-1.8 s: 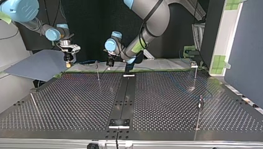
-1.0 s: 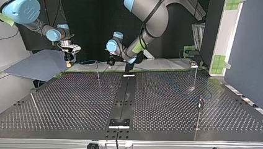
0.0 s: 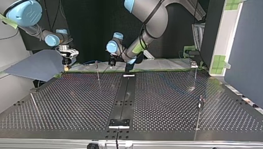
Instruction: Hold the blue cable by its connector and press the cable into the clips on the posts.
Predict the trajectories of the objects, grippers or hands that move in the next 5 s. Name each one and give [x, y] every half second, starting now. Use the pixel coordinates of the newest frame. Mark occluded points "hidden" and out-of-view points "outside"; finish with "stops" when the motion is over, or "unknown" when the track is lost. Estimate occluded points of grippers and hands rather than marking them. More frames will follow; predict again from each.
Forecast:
robot's left gripper: [111, 68] [110, 70] [109, 71] [110, 71] [110, 71] [109, 70] [107, 67] [103, 66] [104, 60] [98, 58] [99, 59]

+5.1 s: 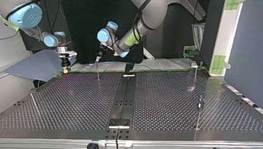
blue cable: [151, 68] [151, 67] [151, 68] [151, 66] [151, 63] [151, 61] [151, 61] [151, 61] [151, 61] stops
robot's left gripper: [99, 59] [100, 59] [100, 59] [101, 58] [104, 54] [103, 51] [105, 45] [106, 38] [103, 43] [110, 52] [112, 52]
robot's right gripper: [68, 71] [68, 71] [68, 71] [69, 70] [74, 64] [77, 59] [74, 58] [73, 60] [74, 61] stops

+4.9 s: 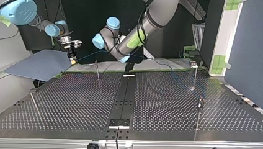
robot's left gripper: [112, 52] [111, 55] [113, 54] [110, 56] [113, 52] [111, 54] [112, 55] [115, 55] [116, 54] [119, 55] [118, 56]

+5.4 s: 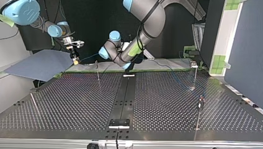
blue cable: [152, 61] [152, 62] [152, 61] [151, 60] [151, 59] [151, 62] [151, 62] [151, 64] [151, 62] [151, 66] [151, 65]
robot's left gripper: [119, 56] [117, 58] [117, 57] [112, 56] [107, 59] [107, 60] [107, 60] [105, 64] [107, 64] [109, 67] [110, 68]
robot's right gripper: [78, 62] [78, 62] [76, 62] [74, 63] [73, 65] [73, 66] [73, 67] stops

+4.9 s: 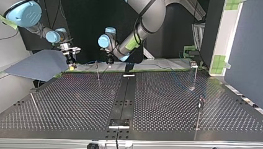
blue cable: [151, 65] [151, 67] [151, 67] [151, 67] [151, 70] [150, 71] [150, 72] [150, 70] [150, 66] stops
robot's left gripper: [110, 67] [110, 69] [111, 68] [113, 68] [111, 70] [112, 74] [112, 74] [109, 72] [108, 66] [104, 61] [99, 60]
robot's right gripper: [74, 68] [74, 69] [74, 70] [74, 70] [72, 73] [70, 76] stops

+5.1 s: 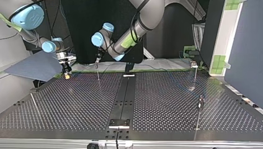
robot's left gripper: [99, 60] [99, 59] [99, 59] [101, 61] [99, 63] [103, 65] [110, 61] [117, 57] [120, 54] [122, 53] [126, 50]

